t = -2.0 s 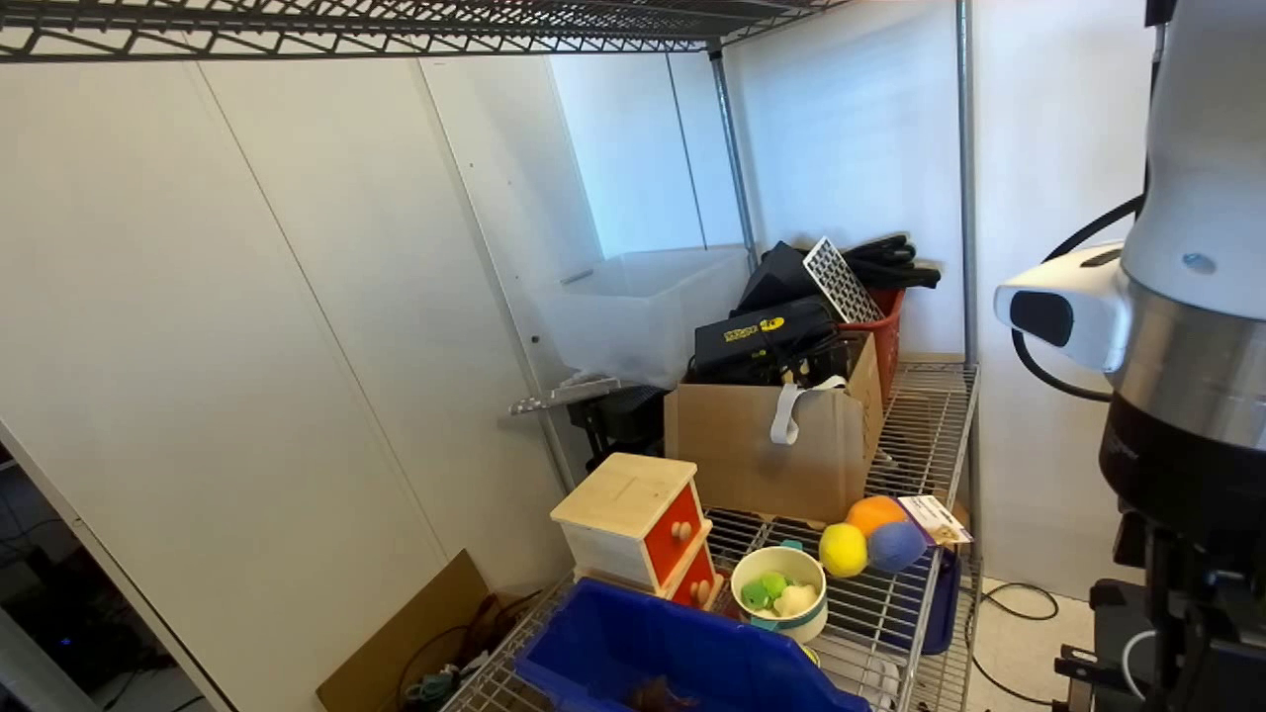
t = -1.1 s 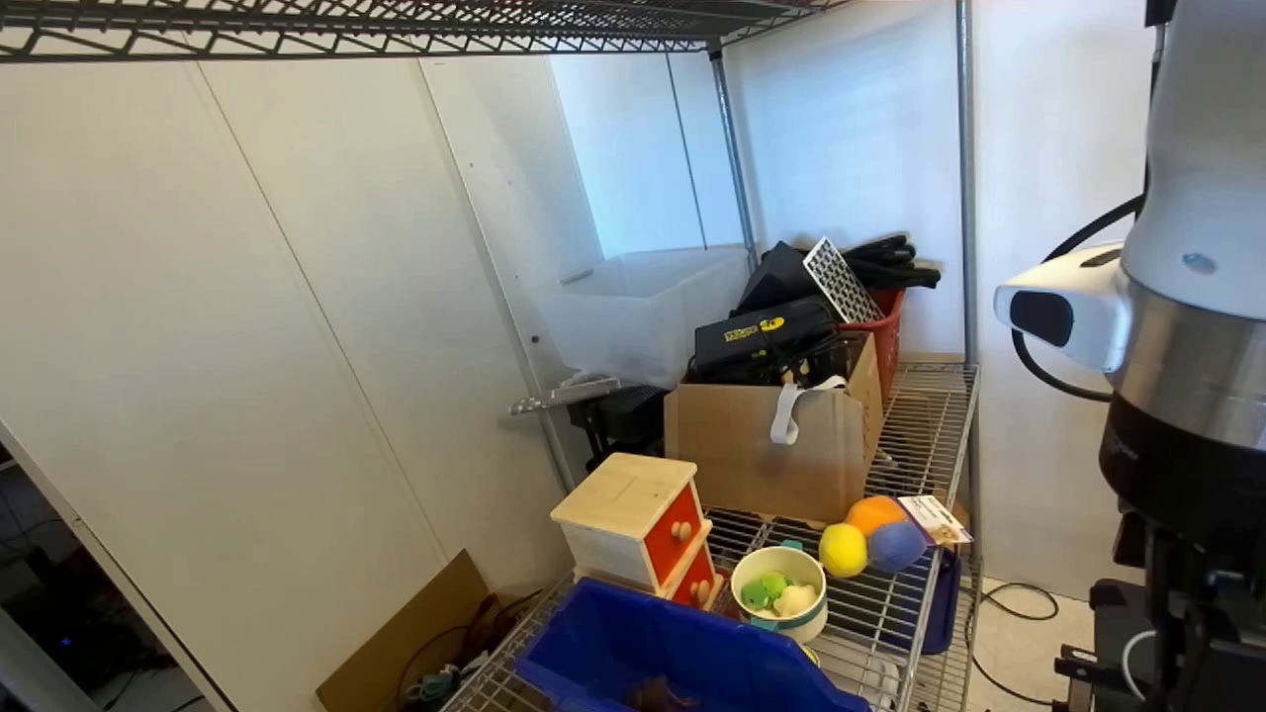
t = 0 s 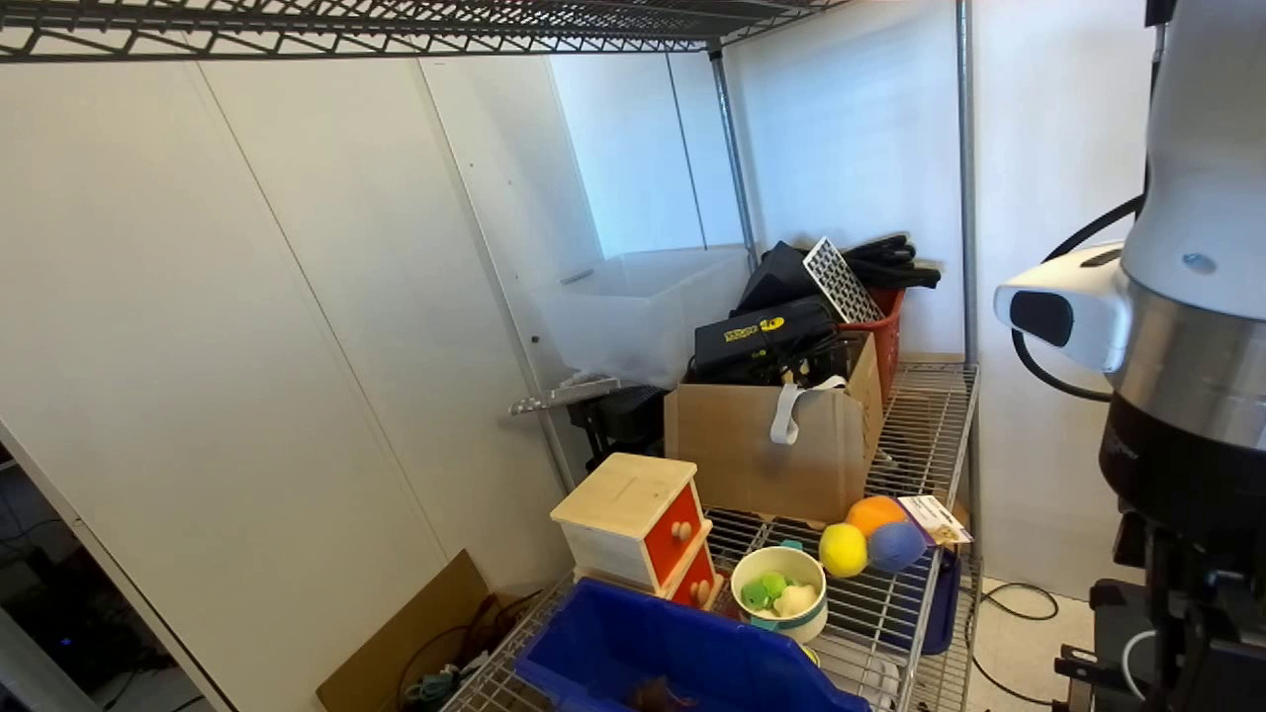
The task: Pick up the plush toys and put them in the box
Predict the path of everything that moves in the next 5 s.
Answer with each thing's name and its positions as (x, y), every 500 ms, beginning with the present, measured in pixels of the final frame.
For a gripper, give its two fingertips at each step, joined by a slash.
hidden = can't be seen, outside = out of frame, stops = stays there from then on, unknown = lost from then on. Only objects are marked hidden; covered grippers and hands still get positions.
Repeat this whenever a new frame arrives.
gripper: (1138, 567)/outside (1133, 561)/(1164, 708) (1111, 506)/(1115, 624) (1054, 453)/(1023, 537) (1040, 461)/(1000, 536) (1056, 431)/(1004, 491) (1055, 426)/(1000, 482) (1054, 424)/(1003, 484) (1028, 447)/(970, 507) (1008, 488)/(964, 553) (980, 493)/(957, 562)

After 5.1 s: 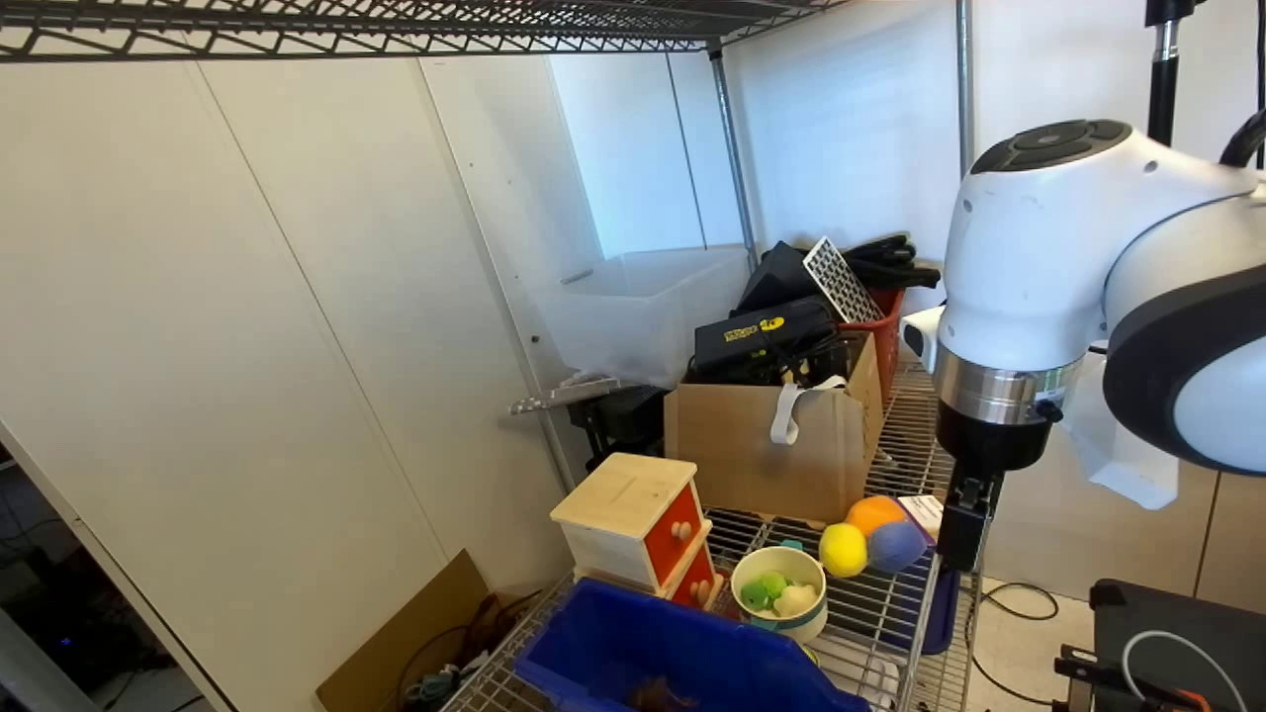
gripper: (980, 494)/(957, 563) (987, 488)/(966, 558) (976, 496)/(951, 563) (957, 482)/(924, 540) (960, 465)/(915, 512) (961, 467)/(915, 514) (957, 467)/(915, 517) (920, 491)/(885, 543) (910, 491)/(876, 540) (895, 495)/(864, 543) (875, 497)/(855, 546)

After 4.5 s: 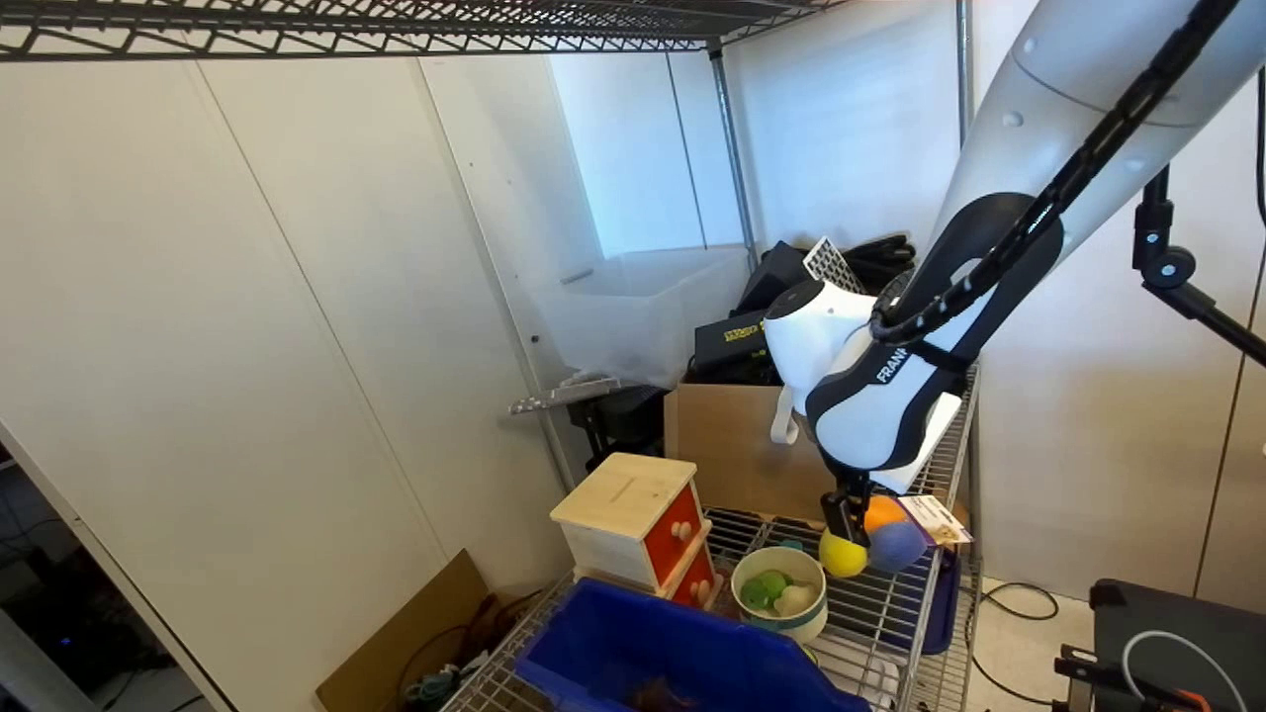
gripper: (896, 494)/(865, 542) (876, 498)/(854, 546) (864, 491)/(863, 541) (873, 491)/(879, 541) (861, 497)/(870, 546) (848, 499)/(860, 547) (832, 496)/(846, 543) (838, 523)/(848, 555) (846, 537)/(848, 544) (848, 539)/(849, 542) (846, 527)/(846, 529)

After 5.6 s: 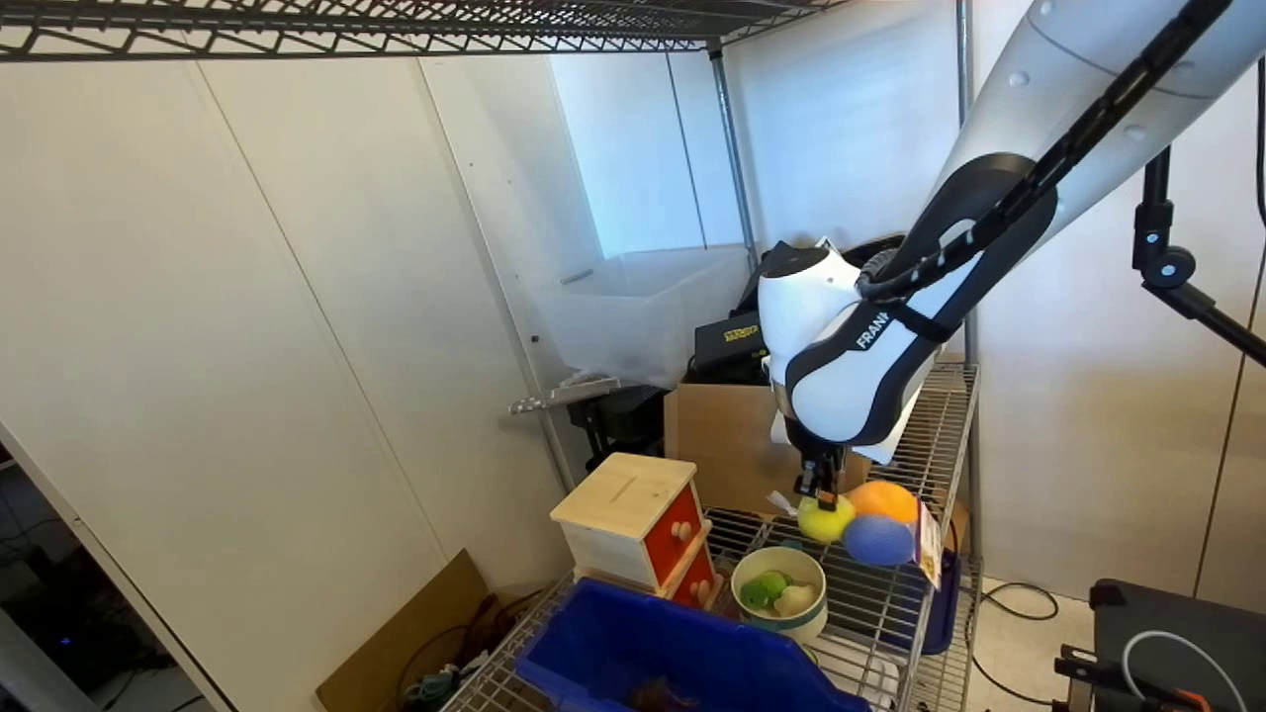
pack of colorful plush balls: (870, 526) (862, 531) (855, 540) (842, 551) (834, 566) (835, 598) (837, 642) (823, 684) (814, 701) stops
gripper: (831, 504)/(830, 507) (818, 500)/(816, 502) (809, 499)/(807, 502) (791, 499)/(788, 501) (777, 510)/(774, 513) (772, 551)/(769, 555) (776, 579)/(772, 583) (773, 569)/(750, 589) (783, 544)/(726, 592) (806, 516)/(745, 566) (876, 469)/(821, 519)

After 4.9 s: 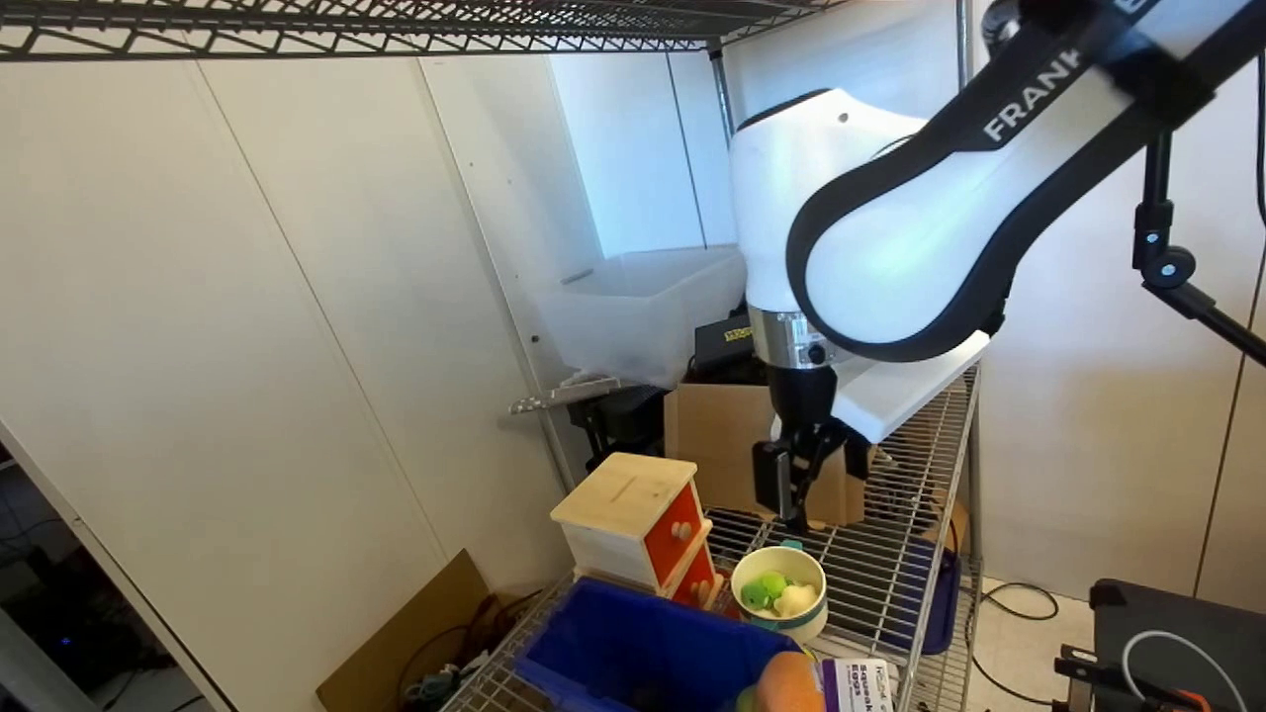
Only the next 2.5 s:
gripper: (854, 478)/(797, 528) (929, 463)/(877, 516) (931, 458)/(909, 525) (932, 485)/(923, 557) stops

